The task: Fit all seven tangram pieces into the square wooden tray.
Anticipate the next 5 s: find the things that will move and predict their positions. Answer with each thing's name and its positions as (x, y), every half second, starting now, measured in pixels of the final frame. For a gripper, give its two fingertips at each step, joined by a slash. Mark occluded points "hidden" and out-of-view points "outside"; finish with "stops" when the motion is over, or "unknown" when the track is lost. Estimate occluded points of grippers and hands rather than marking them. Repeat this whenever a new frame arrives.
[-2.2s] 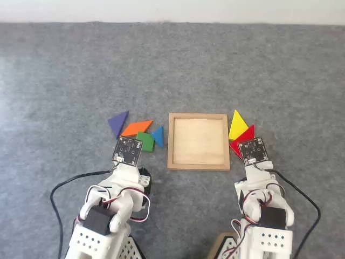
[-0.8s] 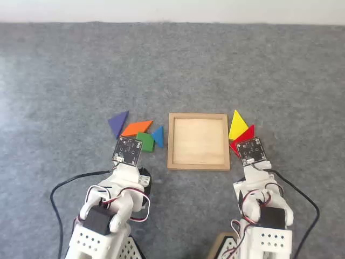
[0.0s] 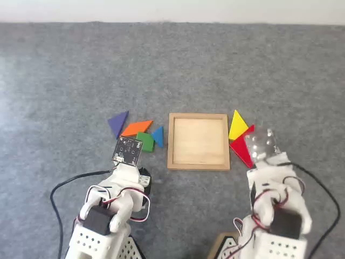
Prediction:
square wooden tray: (198, 141) (198, 141) (197, 141) (192, 140) (189, 140) stops
large red triangle: (245, 146) (245, 146) (245, 146) (243, 145) (242, 145) (242, 145) (243, 146) (247, 148) (252, 149) stops
right gripper: (256, 165)/(260, 164) (248, 145)/(252, 144) (236, 129)/(241, 128) (229, 134)/(236, 132) (224, 140)/(233, 138) (225, 144)/(238, 138) (226, 145)/(243, 139) (235, 143)/(254, 140) (242, 140)/(261, 141) (242, 137)/(262, 141) (239, 137)/(259, 140)

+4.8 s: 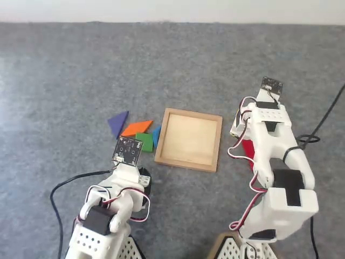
large red triangle: (254, 149) (249, 146) (245, 147) (244, 147) (243, 147) (240, 146) (218, 134) (192, 127) hidden hidden hidden
right gripper: (242, 135)/(261, 140) (234, 140)/(254, 140) (231, 144)/(251, 142) (231, 144)/(250, 142) (231, 145)/(250, 142) (230, 143)/(247, 139) (209, 133)/(226, 127) (183, 126)/(198, 119) (185, 131)/(194, 119) (187, 136)/(190, 119) (207, 121)/(215, 104)

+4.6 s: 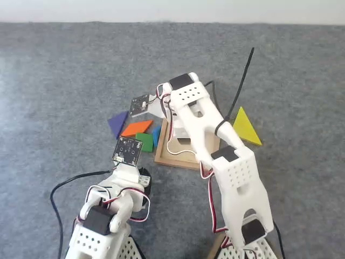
large yellow triangle: (245, 128) (245, 128) (245, 128) (245, 128) (245, 128) (247, 127) (249, 126) (250, 125) (251, 126) (253, 130) (255, 133)
right gripper: (188, 137)/(190, 119) (212, 118)/(221, 100) (229, 118)/(243, 101) (232, 133)/(248, 118) (232, 129)/(250, 117) (233, 124)/(252, 116) (234, 119)/(255, 116) (237, 117)/(257, 117) (240, 120)/(259, 117) (242, 127)/(258, 117) (241, 127)/(254, 115)

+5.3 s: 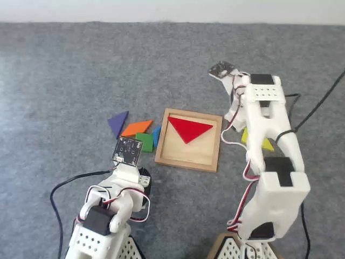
square wooden tray: (189, 140) (189, 140) (191, 137) (192, 135) (192, 135) (192, 135) (193, 131) stops
large red triangle: (189, 129) (189, 129) (193, 126) (195, 124) (195, 124) (195, 123) (195, 116) stops
right gripper: (239, 124)/(249, 112) (195, 133)/(204, 124) (183, 134)/(191, 126) (188, 122)/(195, 115) (193, 118)/(200, 112) (201, 139)/(206, 135) (200, 129)/(205, 126) (209, 125)/(215, 121) (243, 138)/(255, 127) (241, 141)/(258, 127) (242, 138)/(260, 129)

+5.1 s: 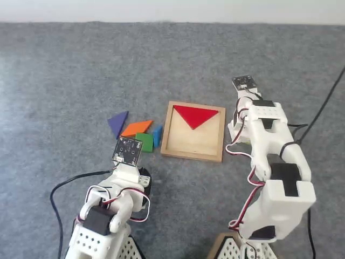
large yellow triangle: (256, 134) (254, 135) (250, 129) (204, 122) (182, 130) (184, 124) (187, 117) (185, 124) (183, 130) stops
right gripper: (242, 137)/(260, 129) (243, 135)/(259, 129) (239, 127)/(254, 121) (202, 128)/(206, 114) (191, 134)/(181, 120) (193, 128)/(181, 116) (197, 121)/(185, 108) (197, 129)/(183, 113) (200, 129)/(186, 113) (214, 100)/(216, 91) (226, 76)/(239, 72)

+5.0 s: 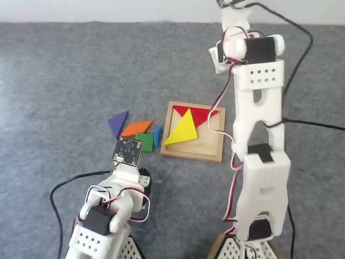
large red triangle: (195, 115) (195, 115) (195, 115) (195, 115) (195, 115) (195, 115) (195, 115) (195, 115) (195, 115) (194, 117) (192, 121)
large yellow triangle: (184, 131) (184, 131) (184, 131) (184, 131) (183, 131) (178, 133) (177, 134) (177, 133) (177, 129) (177, 132) (176, 137)
right gripper: (226, 76)/(239, 72) (230, 103)/(239, 101) (221, 128)/(228, 126) (203, 124)/(208, 121) (197, 120)/(202, 118) (187, 116)/(192, 114) (188, 137)/(193, 134) (186, 144)/(190, 141) (186, 138)/(190, 136) (184, 145)/(189, 142) (188, 147)/(192, 144)

